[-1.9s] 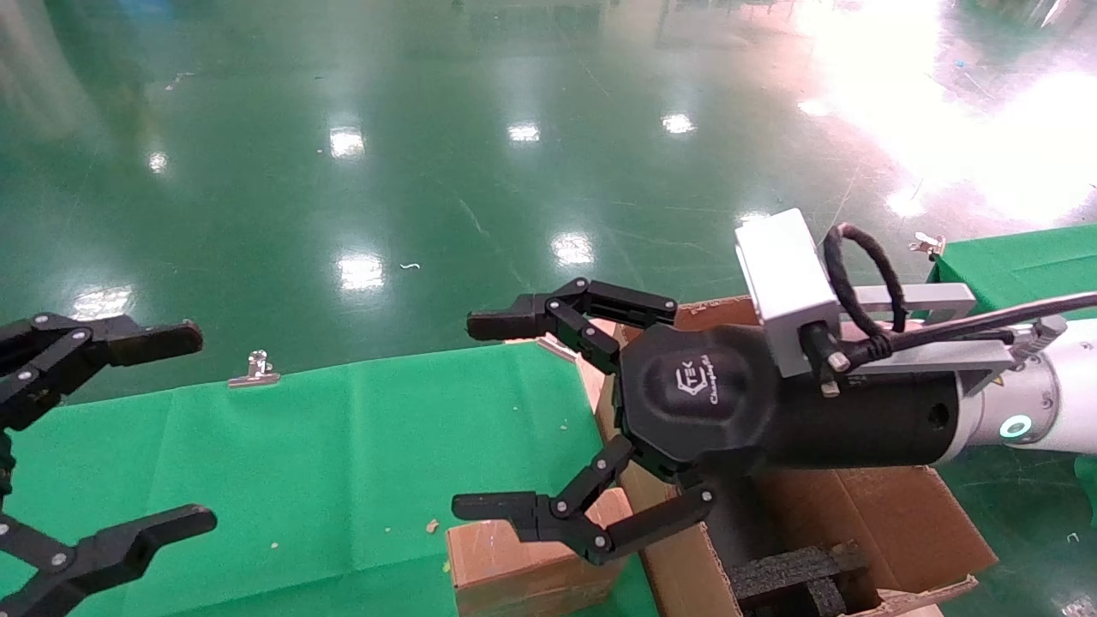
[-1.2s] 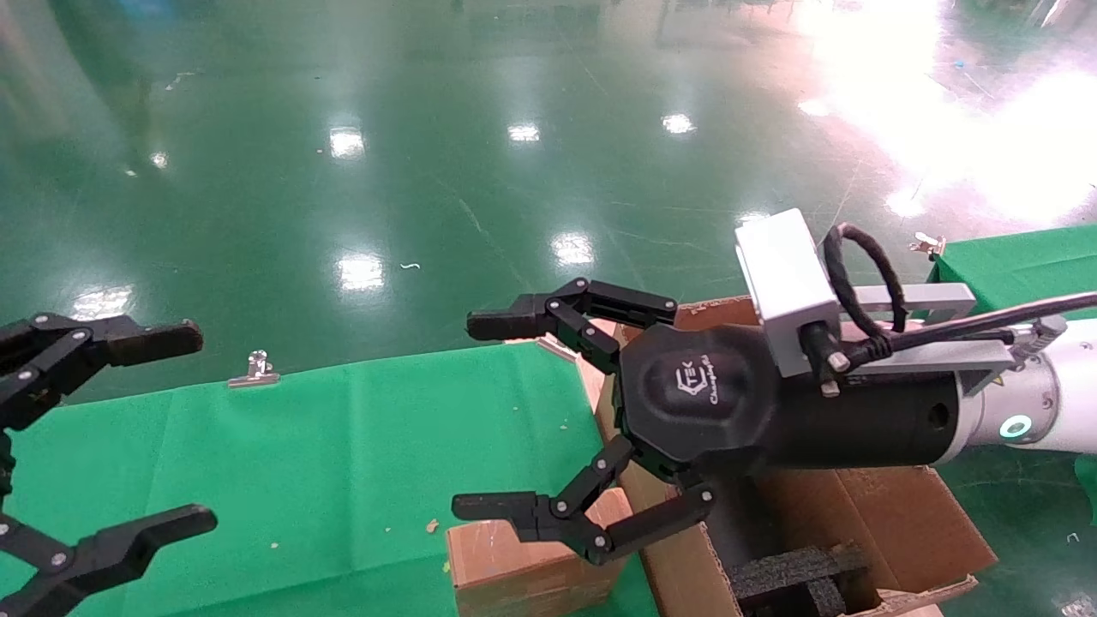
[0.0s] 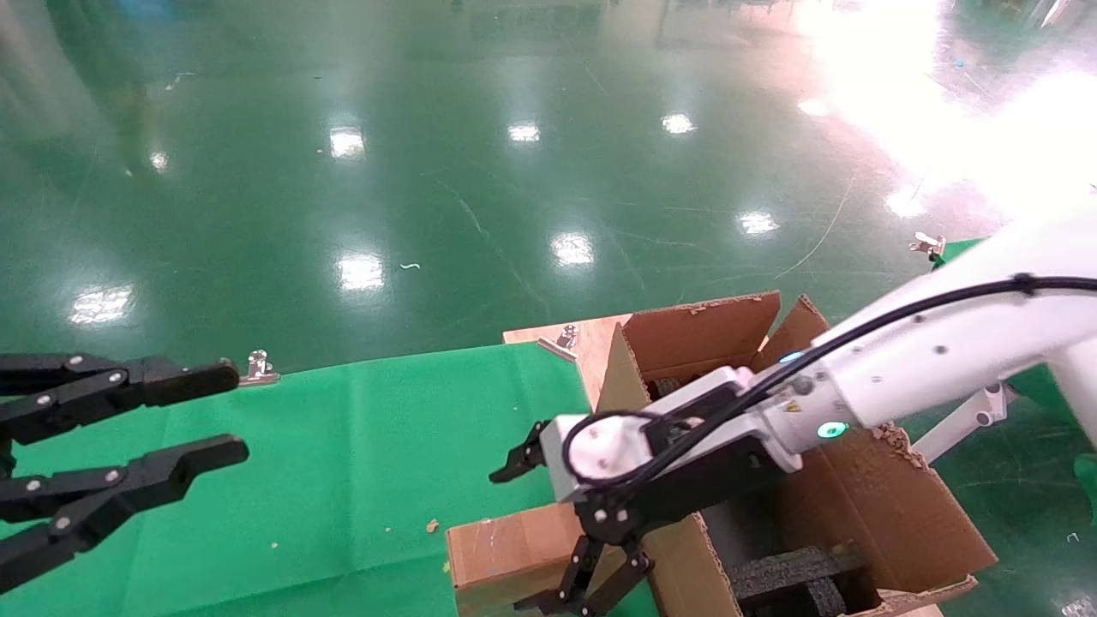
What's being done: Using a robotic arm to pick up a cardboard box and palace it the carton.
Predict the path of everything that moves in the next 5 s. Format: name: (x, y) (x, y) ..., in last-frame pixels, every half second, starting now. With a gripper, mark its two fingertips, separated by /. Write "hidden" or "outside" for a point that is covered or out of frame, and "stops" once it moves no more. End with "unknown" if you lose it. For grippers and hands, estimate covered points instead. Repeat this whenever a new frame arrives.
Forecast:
small brown cardboard box: (537, 559) (537, 559) (537, 559) (536, 558) (535, 553) (537, 542) (526, 350) (665, 306) (774, 322) (833, 371) (853, 405)
robot's left gripper: (105, 477)/(98, 399) (111, 447)/(109, 423) (111, 440)/(110, 428) (109, 462)/(104, 409) (92, 504)/(82, 382) (74, 532)/(63, 369) stops
robot's right gripper: (521, 595)/(498, 495) (556, 584)/(522, 501) (571, 570)/(532, 494) (565, 568)/(531, 501) (553, 558)/(534, 519) (545, 528)/(536, 508) (551, 385)/(543, 366) (650, 292)/(645, 274) (806, 309)/(804, 293) (843, 352)/(847, 341) (862, 381)/(868, 373)

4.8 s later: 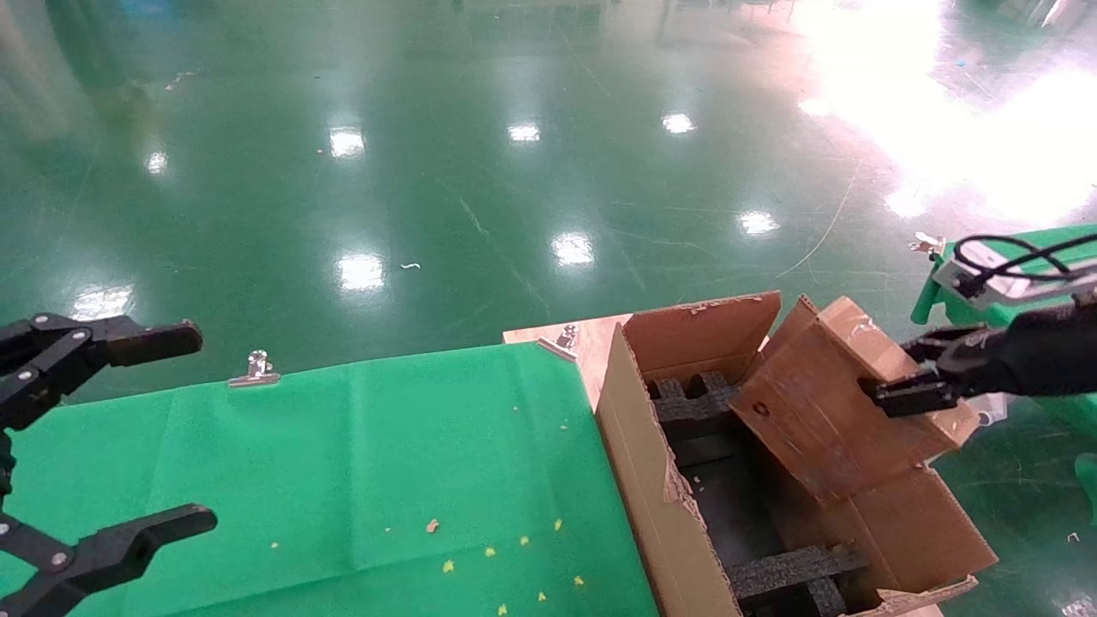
small brown cardboard box: (854, 401) (851, 411) (849, 421) (843, 427) (829, 438) (815, 455) (808, 464) (807, 468) (799, 477) (787, 495) (783, 504)
robot's right gripper: (859, 376)/(865, 367) (859, 378)/(865, 370) (859, 377)/(868, 374) (855, 384)/(865, 382) (835, 402)/(844, 399) (814, 424)/(823, 421) (804, 444)/(812, 440) (801, 451)/(810, 447) (800, 448)/(816, 441) (784, 416)/(818, 400) (695, 334)/(734, 303)

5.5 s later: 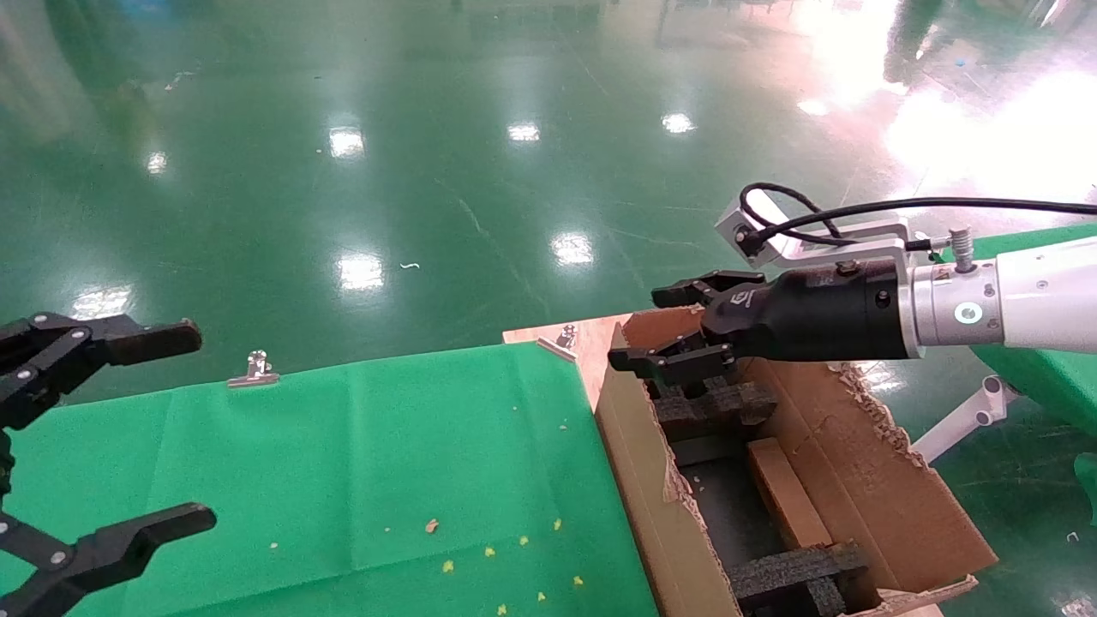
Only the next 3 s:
robot's right gripper: (621, 350)/(653, 302) (586, 361)/(616, 308) (521, 390)/(545, 319) (476, 428)/(493, 330) (460, 470)/(470, 343) (461, 502)/(466, 353) (460, 500)/(465, 352)

